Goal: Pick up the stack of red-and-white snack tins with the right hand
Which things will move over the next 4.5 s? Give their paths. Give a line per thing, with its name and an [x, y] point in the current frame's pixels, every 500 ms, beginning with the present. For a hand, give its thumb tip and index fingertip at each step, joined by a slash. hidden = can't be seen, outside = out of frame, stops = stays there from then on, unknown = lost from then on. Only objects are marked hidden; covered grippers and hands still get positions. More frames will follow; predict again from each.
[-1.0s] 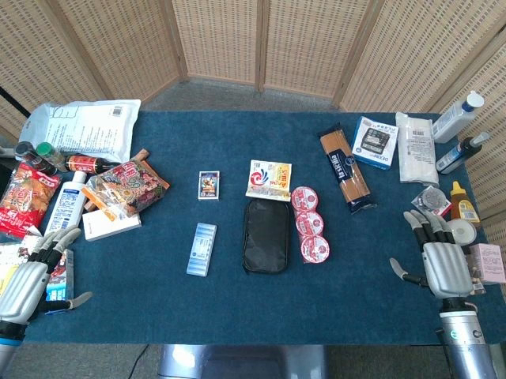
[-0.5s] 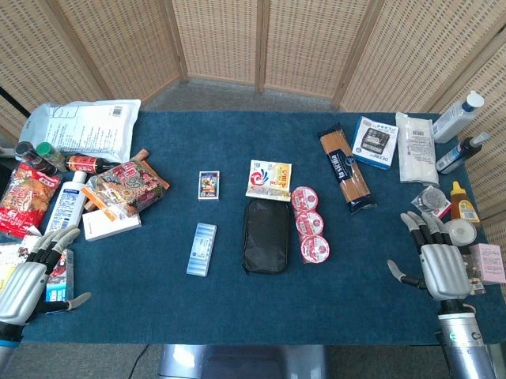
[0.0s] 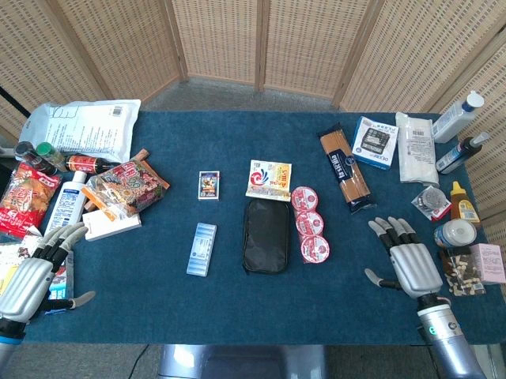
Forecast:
red-and-white snack tins: [309, 225] [309, 225] [309, 225] [309, 223] [320, 214] [317, 215] [316, 218] [316, 220] [307, 202] [291, 181]
left robot hand: [95, 293]/[87, 228] [92, 290]/[87, 225] [86, 287]/[80, 223] [85, 290]/[77, 225] [87, 289]/[80, 224] [84, 288]/[75, 224] [81, 290]/[71, 225] [80, 291]/[72, 226] [79, 296]/[70, 231] [79, 298]/[68, 233]
right robot hand: [365, 269]/[369, 222] [328, 268]/[331, 216] [300, 262]/[304, 214] [301, 255]/[306, 207] [327, 242]/[334, 196] [311, 244]/[317, 198] [310, 237]/[315, 195] [311, 232]/[312, 194] [301, 217]/[301, 174] [284, 199]/[283, 151]

